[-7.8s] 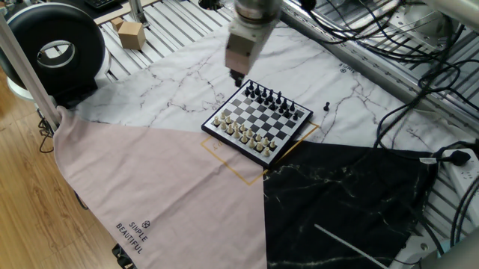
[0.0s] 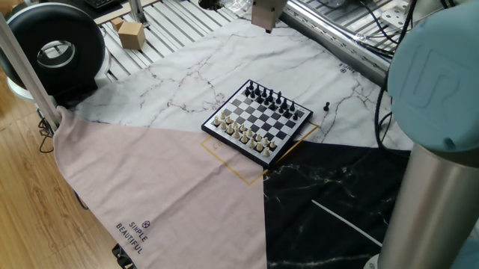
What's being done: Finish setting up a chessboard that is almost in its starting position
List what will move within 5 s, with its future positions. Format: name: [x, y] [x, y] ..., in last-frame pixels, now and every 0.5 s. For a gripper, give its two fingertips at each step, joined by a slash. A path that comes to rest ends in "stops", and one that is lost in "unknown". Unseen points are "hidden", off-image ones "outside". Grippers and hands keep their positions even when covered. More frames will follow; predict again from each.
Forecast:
gripper: [271, 27]/[272, 25] [276, 34]/[277, 33] [274, 40]/[275, 39] [263, 29]/[264, 28] [256, 26]/[258, 25] [271, 34]/[272, 33] [288, 48]/[289, 46] [293, 57]/[295, 56] [294, 58]/[296, 56] [290, 58]/[291, 56] [300, 67]/[302, 66]

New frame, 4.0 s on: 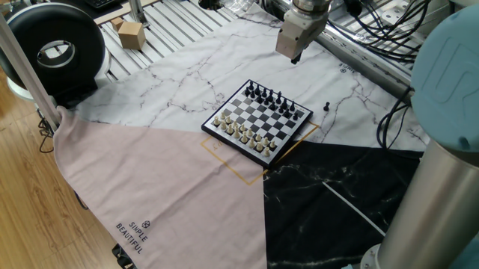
gripper: [295, 58]/[297, 57] [291, 58]/[292, 56] [297, 64]/[299, 63] [306, 74]/[310, 69] [311, 74]/[313, 73] [318, 78]/[319, 76] [316, 81]/[318, 80] [316, 79]/[318, 78] [316, 75]/[320, 70] [316, 74]/[320, 69] [312, 83]/[316, 79]

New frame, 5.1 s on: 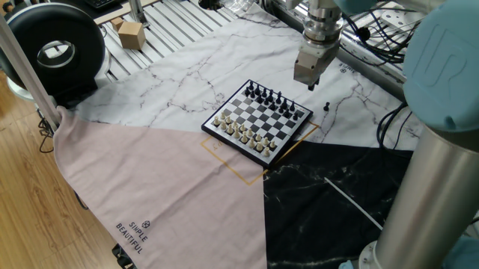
gripper: [313, 85]/[317, 81] [319, 92]/[323, 88] [324, 96]/[328, 92] [324, 95]/[326, 94] [321, 94]/[323, 93] [310, 92]/[314, 88] [302, 84]/[303, 82] [304, 92]/[308, 88] [318, 101]/[322, 96] [323, 103]/[327, 99] [325, 102]/[329, 97]

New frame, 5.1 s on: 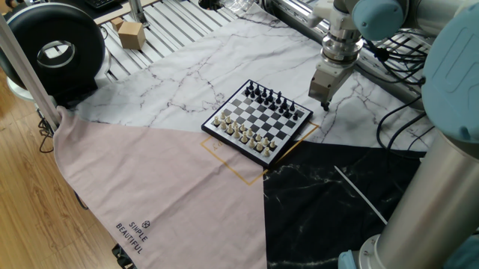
black chess piece: [326, 107] [326, 107] [326, 107] [326, 107] [326, 107] [326, 107] [324, 104] [323, 102] [315, 100] [309, 100] [306, 102]
gripper: [325, 102]/[329, 97] [326, 103]/[330, 99] [326, 105]/[330, 100] [327, 104]/[329, 102] [328, 104]/[329, 102] [328, 103]/[329, 102] [327, 103]/[328, 102] [325, 99]/[326, 98] [316, 97]/[317, 96] [310, 97]/[312, 95] [306, 99]/[308, 97]

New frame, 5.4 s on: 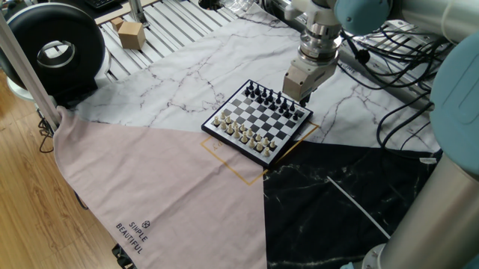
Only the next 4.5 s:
gripper: [304, 100]/[306, 99] [304, 102]/[305, 101] [303, 105]/[305, 103] [303, 105]/[304, 104] [302, 106]/[303, 105] [301, 107]/[303, 106] stops

